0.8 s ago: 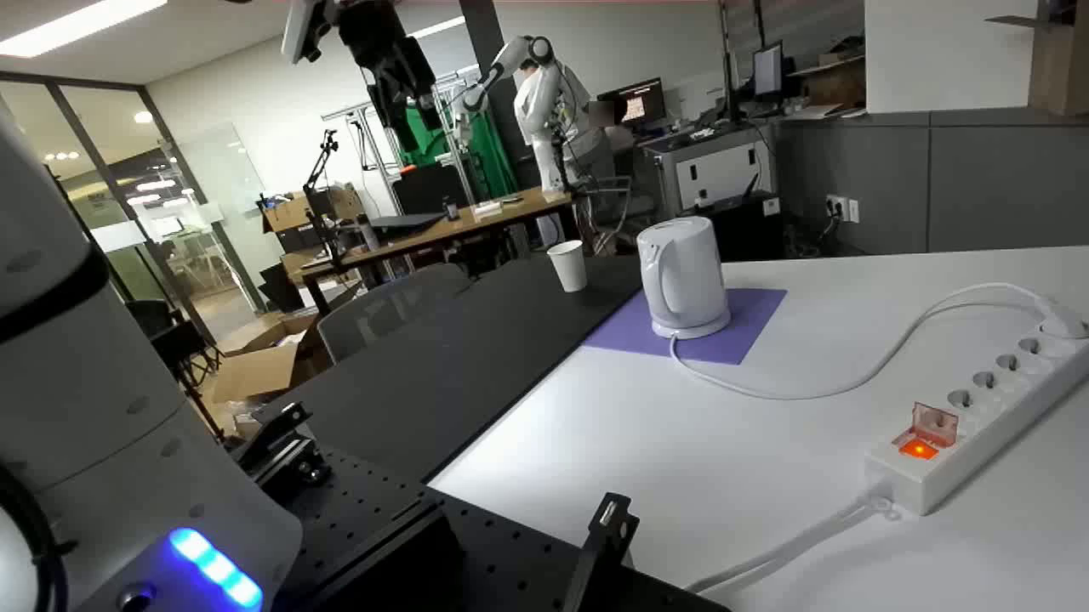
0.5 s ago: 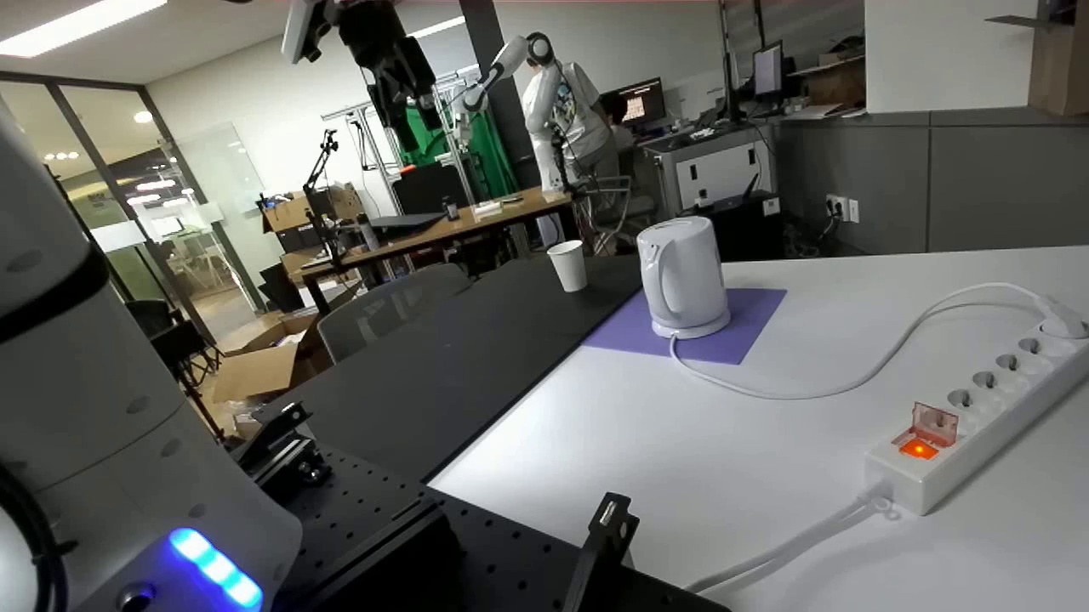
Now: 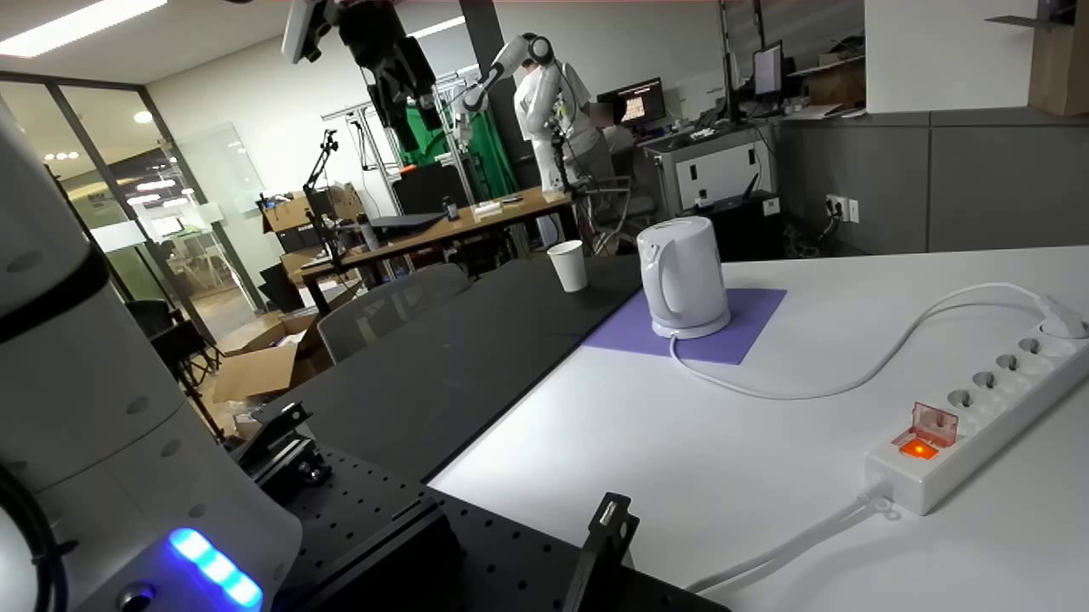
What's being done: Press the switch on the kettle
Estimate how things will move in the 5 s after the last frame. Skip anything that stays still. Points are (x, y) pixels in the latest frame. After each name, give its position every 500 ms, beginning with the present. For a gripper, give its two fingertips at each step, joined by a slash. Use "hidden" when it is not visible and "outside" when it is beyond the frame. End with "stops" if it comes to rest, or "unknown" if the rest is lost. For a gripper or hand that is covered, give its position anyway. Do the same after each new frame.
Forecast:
gripper: (437, 127)/(414, 147) (462, 122)/(438, 143) (536, 133)/(513, 147) (584, 154)/(578, 157) (596, 162)/(596, 162) (596, 161)/(596, 161) (596, 161)/(596, 161) (612, 185)/(611, 185) (632, 228)/(631, 228) (641, 238)/(641, 238) (648, 248)/(648, 248)

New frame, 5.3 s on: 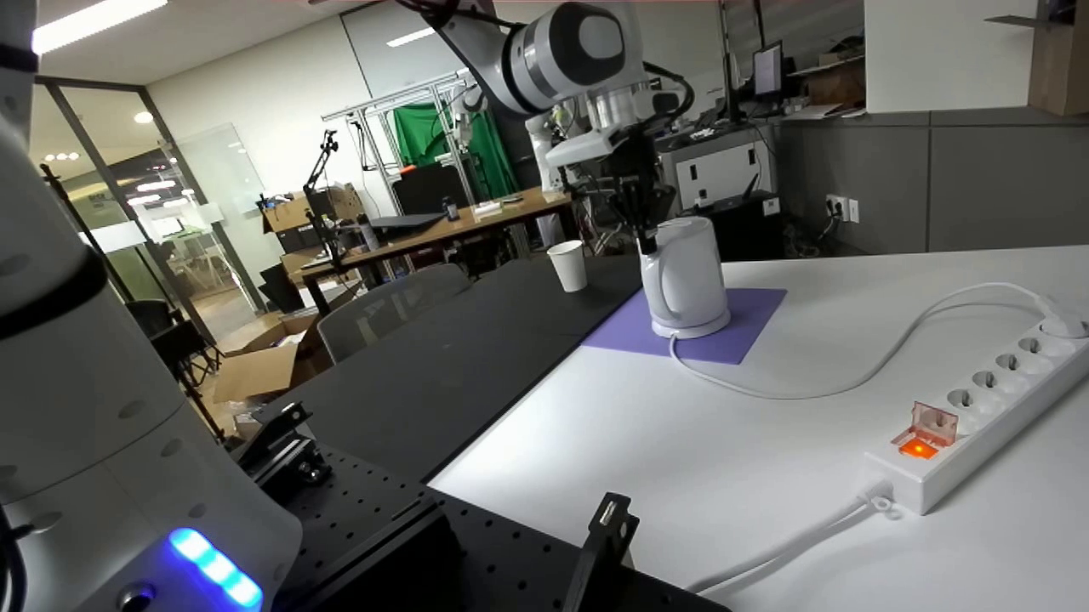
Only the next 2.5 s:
gripper: (651, 251)/(650, 251) (657, 245)/(657, 245) (666, 236)/(665, 236) (674, 193)/(670, 193) (672, 165)/(646, 167) (661, 160)/(619, 165)

